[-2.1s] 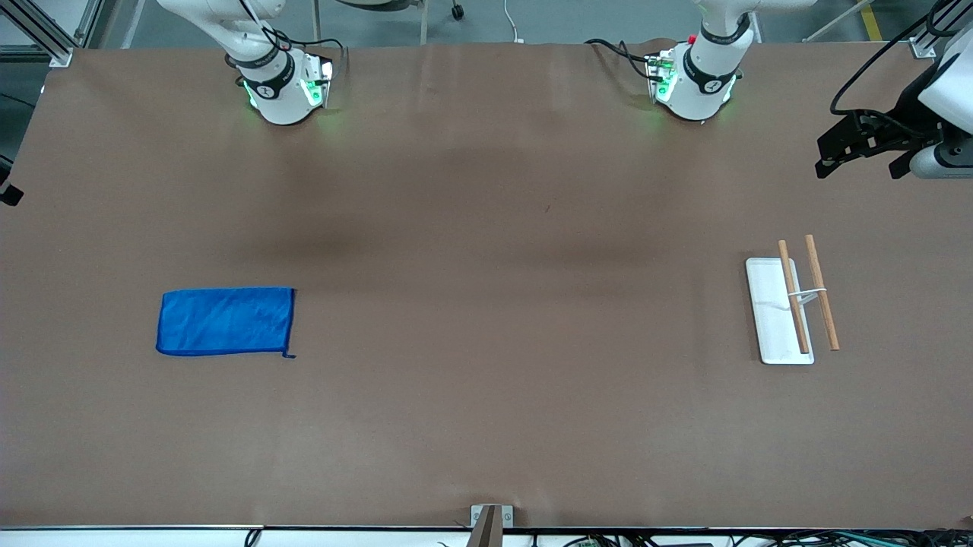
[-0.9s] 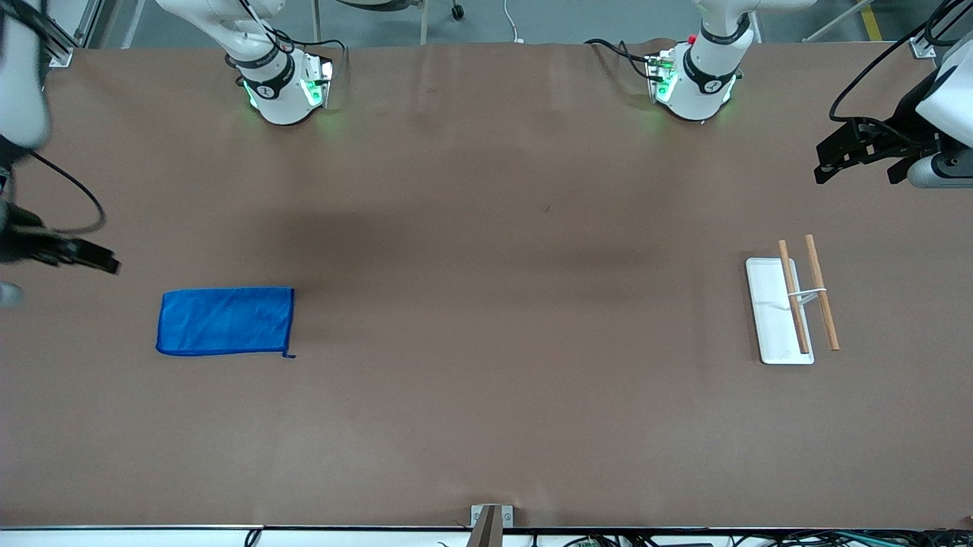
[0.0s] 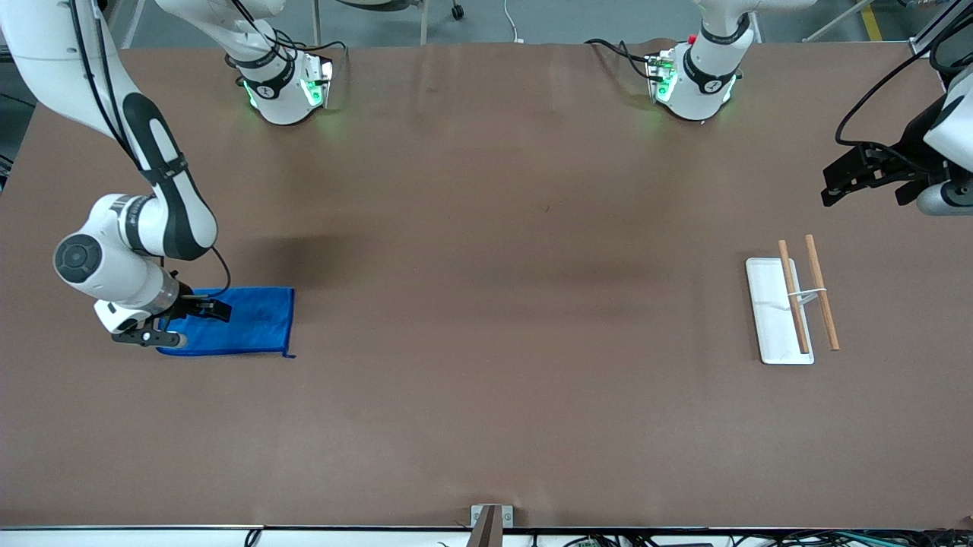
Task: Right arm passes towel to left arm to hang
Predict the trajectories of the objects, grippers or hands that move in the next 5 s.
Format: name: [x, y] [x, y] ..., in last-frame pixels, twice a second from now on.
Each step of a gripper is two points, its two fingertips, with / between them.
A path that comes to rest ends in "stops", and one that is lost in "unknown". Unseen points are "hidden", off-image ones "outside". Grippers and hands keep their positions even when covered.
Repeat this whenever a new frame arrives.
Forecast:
blue towel: [227, 321] [227, 321] [227, 321] [231, 322] [260, 319] [322, 313] [415, 281] [495, 237] [534, 205] [547, 192] [565, 178]
robot's left gripper: [830, 197]/[898, 196] [835, 188]/[905, 187] [836, 185]/[907, 185] [839, 179]/[909, 179] [828, 180]/[897, 180] [810, 168]/[872, 176] [765, 151]/[801, 175] [700, 141]/[714, 168] [674, 143]/[669, 165] [657, 155]/[639, 172] [599, 175]/[582, 188]
robot's right gripper: [184, 314]/[224, 318] [204, 315]/[242, 317] [217, 316]/[241, 317] [230, 317]/[232, 318] [244, 312]/[246, 312] [308, 303]/[310, 303] [407, 270]/[409, 269] [504, 220]/[506, 220] [537, 192]/[539, 191] [553, 172]/[555, 171] [569, 160]/[570, 159]

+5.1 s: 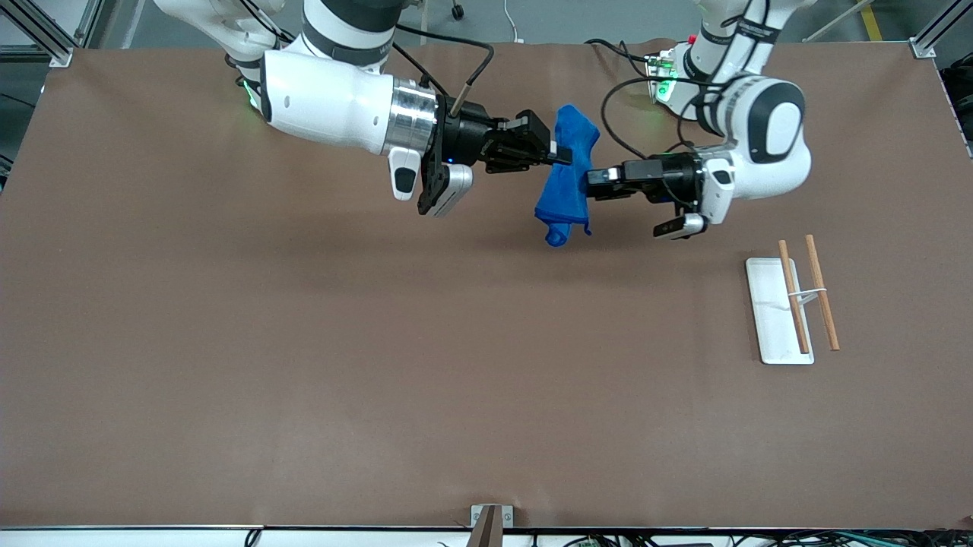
blue towel: [567, 176] [567, 176] [564, 176] [563, 177] [568, 177] [578, 186] [595, 227] [637, 255] [739, 270] [798, 312] [815, 307]
robot's left gripper: [591, 177]/[575, 190] [589, 171]/[576, 187] [596, 175]/[582, 190] [588, 178]/[579, 188] [583, 182]/[580, 185] [593, 188]/[593, 188] [603, 194]/[603, 194] [670, 215]/[670, 215] [785, 241]/[785, 241] [865, 287]/[865, 287] [918, 282]/[918, 282]
robot's right gripper: [569, 159]/[571, 158] [570, 159]/[571, 158] [570, 160]/[571, 159] [570, 160]/[571, 159] [570, 160]/[571, 159] [569, 161]/[571, 160] [465, 204]/[494, 187] [259, 272]/[307, 267] [105, 271]/[158, 282] [18, 219]/[73, 233] [7, 207]/[64, 220]

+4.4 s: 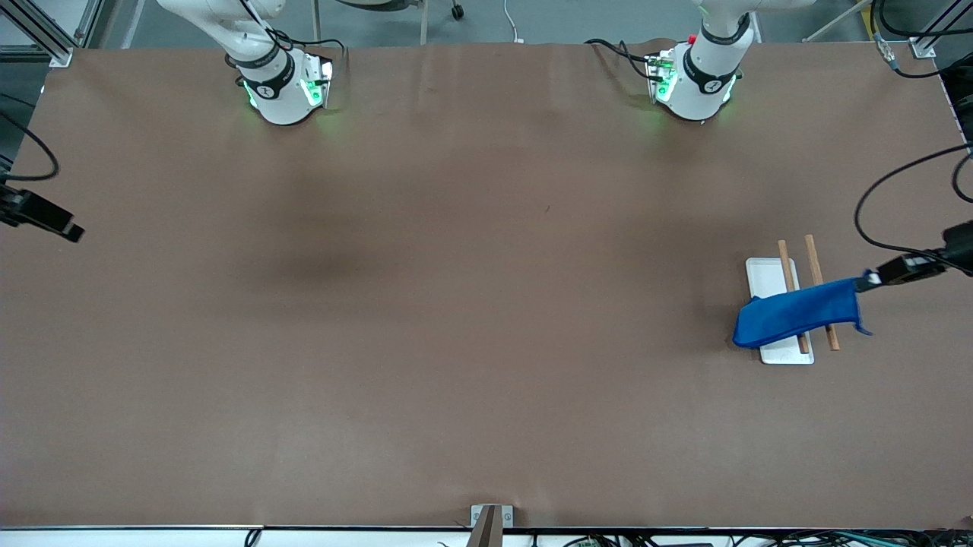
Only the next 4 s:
blue towel: [797, 313] [813, 308] [817, 305] [797, 309] stops
robot's left gripper: [856, 284]/[856, 284] [915, 283]/[915, 283] [912, 279]/[913, 278] [932, 276]/[941, 268] [935, 266]/outside [878, 230]/[936, 227] [852, 181]/[917, 181] [844, 160]/[912, 158] [837, 161]/[904, 159]
robot's right gripper: [25, 223]/[79, 237] [7, 207]/[65, 220] outside/[57, 213] [2, 202]/[62, 214] stops

